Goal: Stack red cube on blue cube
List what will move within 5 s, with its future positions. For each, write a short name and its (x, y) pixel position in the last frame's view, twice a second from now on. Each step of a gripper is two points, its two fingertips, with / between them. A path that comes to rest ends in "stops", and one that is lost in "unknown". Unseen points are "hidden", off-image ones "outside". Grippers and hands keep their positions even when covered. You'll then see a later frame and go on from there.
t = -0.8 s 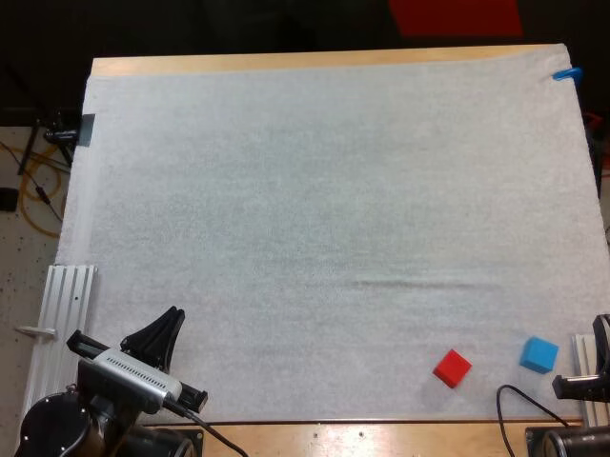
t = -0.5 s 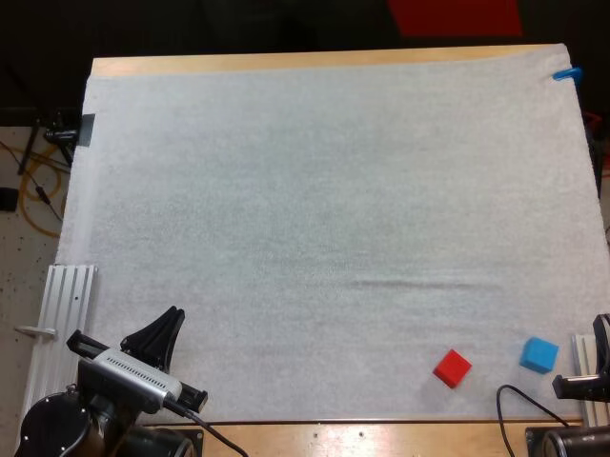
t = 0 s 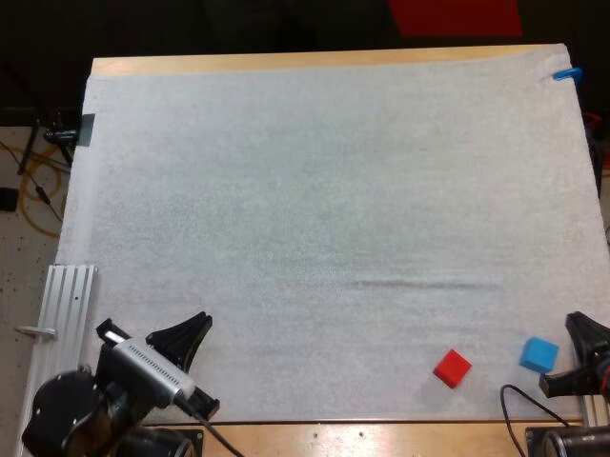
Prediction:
robot's left gripper: (205, 323)/(205, 323) (229, 338)/(229, 338) (250, 363)/(250, 363) stops
robot's right gripper: (570, 318)/(570, 318) (523, 321)/(523, 321) (485, 350)/(485, 350) (452, 369)/(471, 328) (442, 368)/(464, 332) (440, 381)/(462, 348) (443, 373)/(456, 352) (458, 350)/(477, 330) (498, 350)/(524, 335) (531, 357)/(560, 349) (527, 351)/(556, 344)

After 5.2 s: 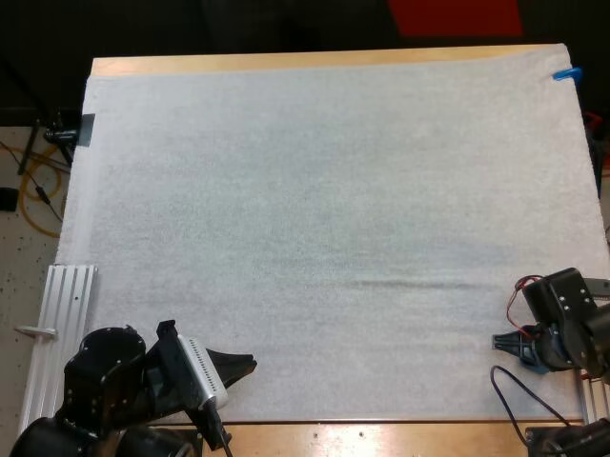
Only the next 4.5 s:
robot's left gripper: (250, 364)/(250, 364) (249, 366)/(249, 366) (249, 366)/(249, 366) (249, 366)/(249, 366) (240, 334)/(240, 334) (192, 250)/(192, 250) (151, 259)/(151, 259) (135, 339)/(135, 339) (143, 336)/(143, 336) (153, 326)/(153, 326)
robot's right gripper: (529, 349)/(558, 344) (535, 346)/(564, 343) (532, 346)/(561, 343) (524, 346)/(568, 342) (526, 284)/(572, 270) (531, 246)/(580, 229) (565, 269)/outside outside (585, 326)/outside (557, 325)/outside

